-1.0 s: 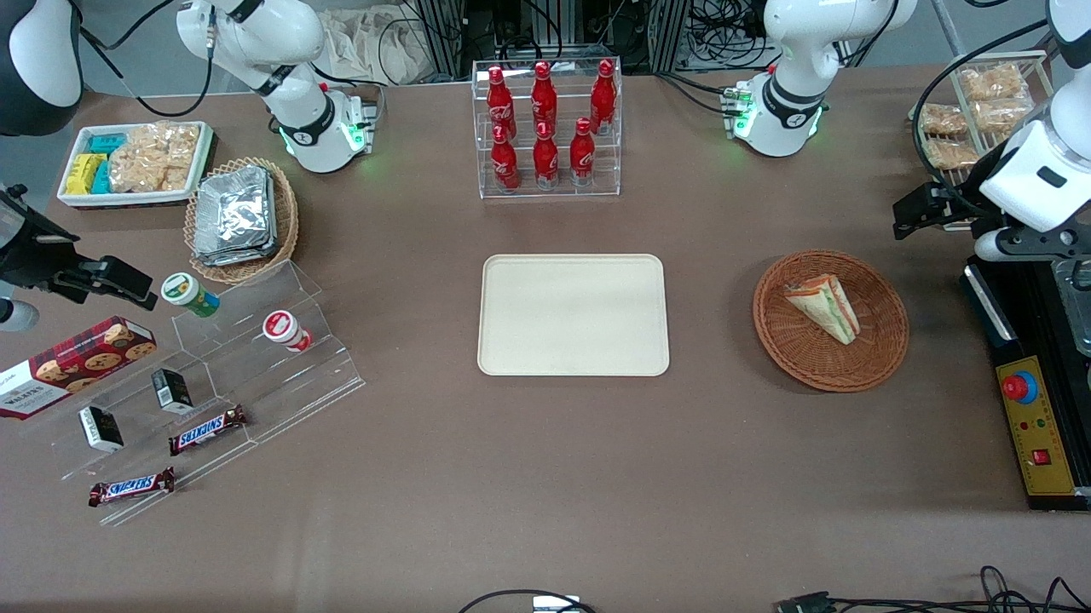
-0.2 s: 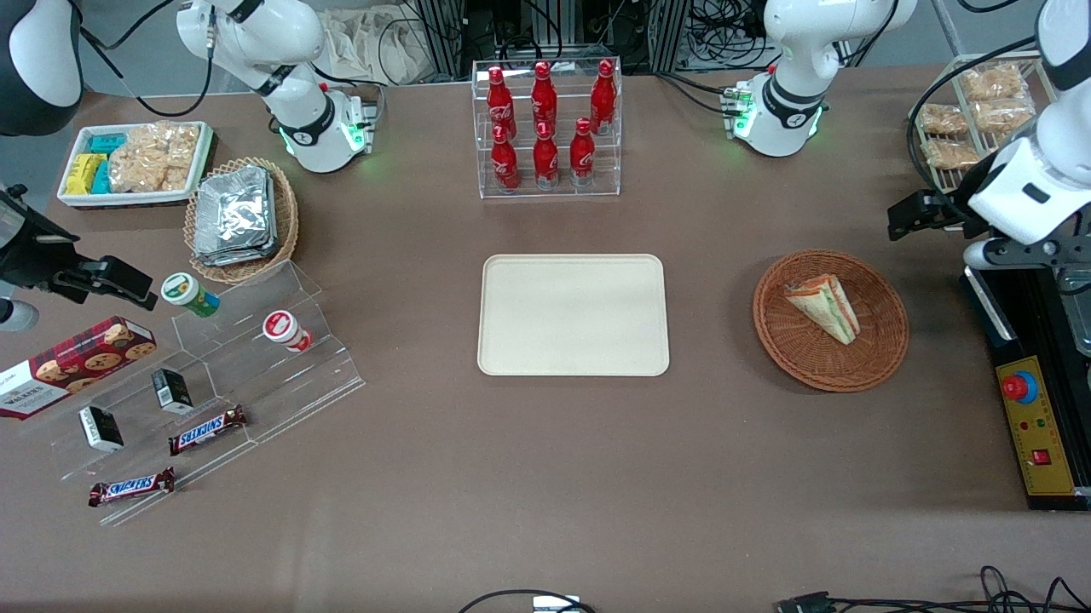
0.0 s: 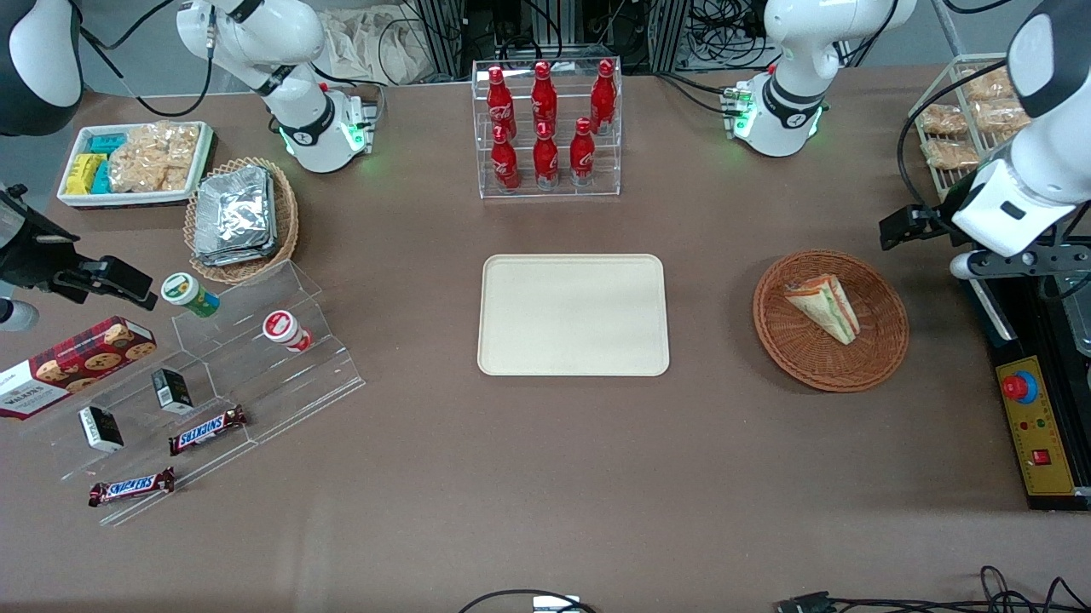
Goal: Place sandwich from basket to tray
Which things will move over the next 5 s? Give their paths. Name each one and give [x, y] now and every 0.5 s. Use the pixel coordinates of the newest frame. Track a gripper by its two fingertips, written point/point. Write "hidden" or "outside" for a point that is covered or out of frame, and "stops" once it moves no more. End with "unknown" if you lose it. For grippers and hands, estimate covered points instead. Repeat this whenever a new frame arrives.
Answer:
wrapped triangular sandwich: [825, 306] [825, 306] [825, 306] [825, 306] [825, 306] [825, 306] [828, 306] [837, 306] [845, 306] [828, 303] [793, 298]
gripper: [886, 244]/[950, 239] [870, 256]/[923, 243] [851, 278]/[893, 258] [840, 292]/[876, 268] [823, 305]/[856, 279] [810, 306]/[842, 281] [806, 305]/[831, 286] [815, 299]/[823, 293] [838, 290]/[845, 287] [822, 283]/[831, 282] [784, 274]/[793, 274]

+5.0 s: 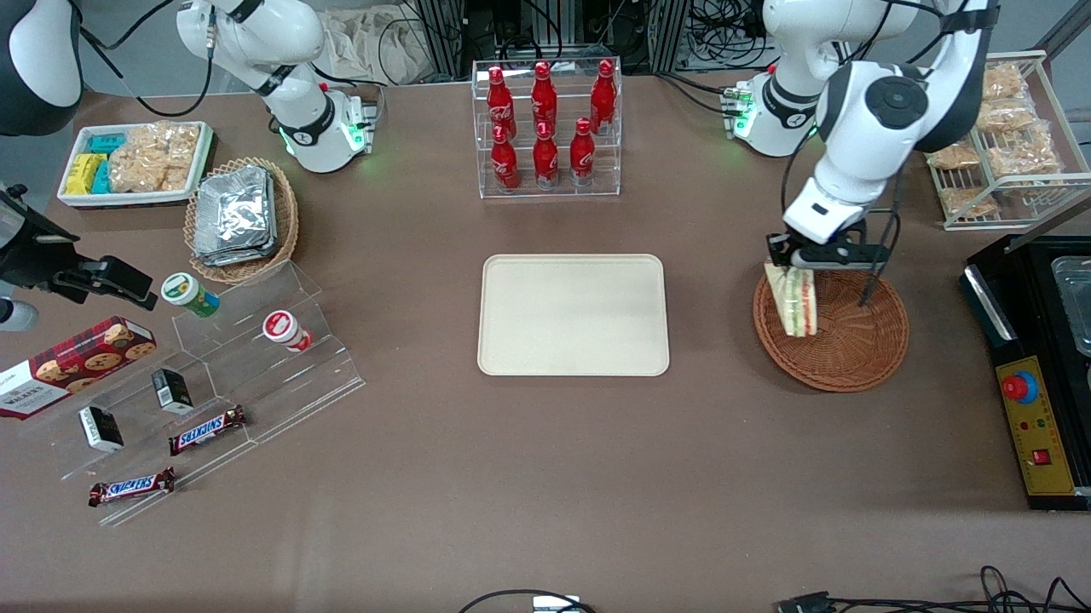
wrapped triangular sandwich: [793, 298] [733, 280] [679, 283] [641, 294] [625, 300] stops
gripper: [784, 274]/[793, 274] [729, 258]/[738, 260] [681, 250]/[690, 252] [638, 269]/[646, 271] [622, 280]/[630, 281] [620, 285]/[629, 286] [608, 286]/[646, 290] [630, 320]/[677, 315] [689, 343]/[740, 329] [752, 324]/[807, 310] [815, 291]/[879, 280]

